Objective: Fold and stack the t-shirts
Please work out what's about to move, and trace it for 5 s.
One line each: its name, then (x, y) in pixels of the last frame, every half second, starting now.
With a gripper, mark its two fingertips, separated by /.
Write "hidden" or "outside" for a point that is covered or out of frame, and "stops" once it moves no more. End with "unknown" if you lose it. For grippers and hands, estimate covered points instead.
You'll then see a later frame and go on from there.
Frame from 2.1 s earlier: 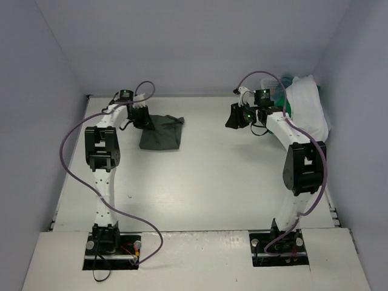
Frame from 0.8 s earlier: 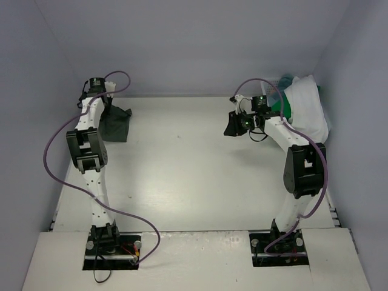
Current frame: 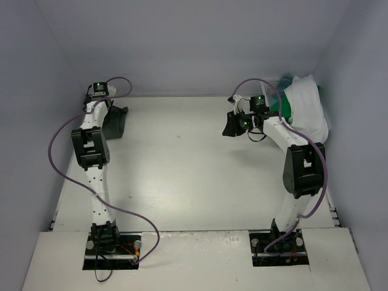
white t-shirt: (307, 112) (307, 112) (307, 112) (307, 112) (307, 112) (307, 112) (307, 112) (307, 112) (307, 112) (301, 112) (276, 110)
robot's left gripper: (96, 116)/(101, 118) (90, 110)/(100, 112) (94, 103)/(105, 104) (117, 110)/(129, 113) (131, 150)/(141, 156) (129, 148)/(140, 154) stops
robot's right gripper: (222, 134)/(223, 134) (222, 135)/(223, 134) (225, 132)/(228, 130) (255, 124)/(262, 120) (310, 136)/(321, 135) (303, 132)/(313, 130) (297, 121)/(306, 119) (286, 116)/(296, 114) (295, 117)/(299, 116) (298, 114)/(298, 114) (298, 73)/(298, 73)

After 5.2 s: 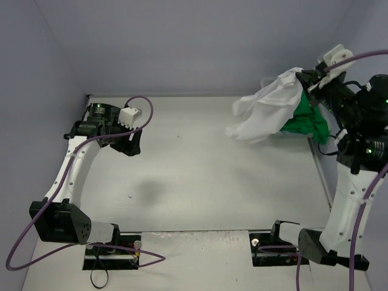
white t-shirt: (266, 109) (255, 156) (219, 161) (199, 181) (206, 183) (217, 170) (221, 165) (221, 165) (219, 165) (214, 164) (212, 162)
robot's left gripper: (128, 147)/(138, 153) (128, 148)/(138, 154) (128, 149)/(138, 154) (128, 150)/(138, 155) (129, 152)/(139, 157) (130, 152)/(140, 157) (136, 153)/(146, 159) (135, 153)/(145, 159) (135, 152)/(145, 159) (137, 153)/(146, 159) (161, 143)/(169, 150)
robot's right gripper: (298, 70)/(298, 70) (272, 94)/(272, 94) (209, 148)/(209, 148) (212, 142)/(212, 142) (232, 141)/(232, 141) (249, 138)/(254, 135) (230, 162)/(234, 156) (228, 168)/(231, 164) (229, 165)/(229, 165) (220, 145)/(220, 145) (217, 124)/(217, 124)

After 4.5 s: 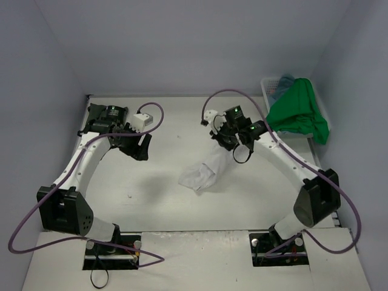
white t-shirt: (213, 164) (212, 162) (215, 159) (217, 157) (219, 157) (219, 156) (219, 156) (219, 156) (219, 156) (219, 156) (221, 148)
robot's left gripper: (137, 153)/(146, 159) (161, 143)/(169, 150) (180, 151)/(186, 158) (176, 148)/(183, 157) (174, 151)/(181, 160) (162, 144)/(171, 153) (150, 144)/(159, 152) (150, 147)/(159, 154) (150, 148)/(159, 155) stops
robot's right gripper: (220, 145)/(220, 145) (217, 125)/(217, 125) (218, 138)/(218, 138) (252, 131)/(253, 130) (245, 129)/(252, 124) (229, 163)/(233, 157) (222, 167)/(226, 160) (217, 169)/(220, 161) (217, 168)/(220, 161) (219, 166)/(222, 160) (222, 155)/(222, 155)

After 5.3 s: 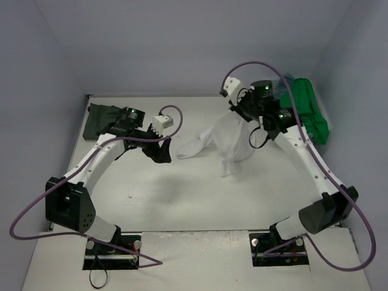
white t-shirt: (222, 141) (223, 143) (223, 144) (223, 145) (218, 144) (206, 139) (194, 134) (185, 131) (178, 128) (178, 128) (176, 130)
robot's left gripper: (162, 154)/(170, 162) (186, 144)/(194, 152) (213, 136)/(220, 144) (231, 144)/(235, 149) (226, 139)/(226, 139) (198, 105)/(198, 105) (177, 93)/(177, 93) (169, 86)/(169, 86) (159, 84)/(159, 84) (158, 86)/(158, 86) (152, 89)/(152, 89)
robot's right gripper: (239, 108)/(239, 108) (255, 109)/(255, 109) (255, 115)/(255, 115) (257, 119)/(257, 119) (255, 125)/(255, 125) (246, 137)/(251, 132) (222, 162)/(224, 157) (208, 163)/(211, 158) (197, 174)/(198, 168) (196, 171)/(198, 165) (194, 167)/(194, 167)

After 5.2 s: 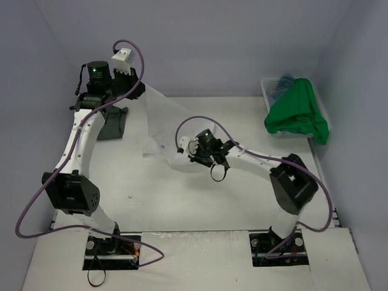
white t-shirt: (175, 131) (171, 132) (189, 152) (196, 168) (194, 171) (193, 161) (190, 161) (190, 161) (190, 162) (193, 160) (203, 152)
robot's left gripper: (147, 89)/(147, 89) (142, 92)/(142, 92) (128, 119)/(128, 119) (124, 141)/(124, 141) (134, 121)/(134, 121) (135, 123)/(135, 123) (134, 121)/(134, 121) (135, 126)/(135, 126) (134, 132)/(134, 132) (132, 139)/(132, 139) (128, 167)/(128, 167)
robot's right gripper: (202, 160)/(202, 160) (231, 127)/(231, 127) (264, 104)/(264, 104) (289, 106)/(289, 106) (248, 104)/(248, 104) (229, 112)/(229, 112) (212, 126)/(219, 119) (209, 141)/(210, 138) (209, 187)/(209, 187) (214, 186)/(214, 186) (253, 151)/(253, 151)

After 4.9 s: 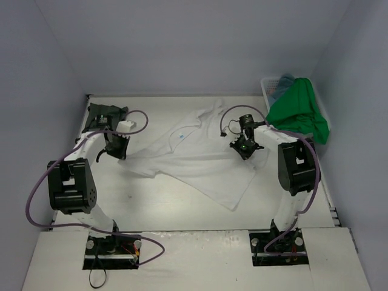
white t-shirt: (202, 153) (206, 152) (206, 150) (206, 150) (206, 150) (206, 150) (206, 150) (204, 142) (202, 133) (194, 129) (189, 127)
robot's left gripper: (126, 159)/(126, 159) (133, 172)/(133, 172) (137, 164)/(137, 164) (137, 160)/(137, 160) (139, 162)/(139, 162) (139, 160)/(139, 160) (139, 160)/(139, 160) (139, 159)/(139, 159) (138, 145)/(138, 145) (123, 112)/(123, 112) (105, 84)/(105, 84)
robot's right gripper: (244, 160)/(244, 160) (249, 152)/(253, 148) (228, 172)/(233, 159) (242, 202)/(244, 187) (235, 201)/(236, 185) (231, 209)/(230, 194) (234, 208)/(235, 193) (236, 199)/(236, 199) (248, 147)/(248, 147) (252, 132)/(252, 132) (279, 115)/(279, 115)

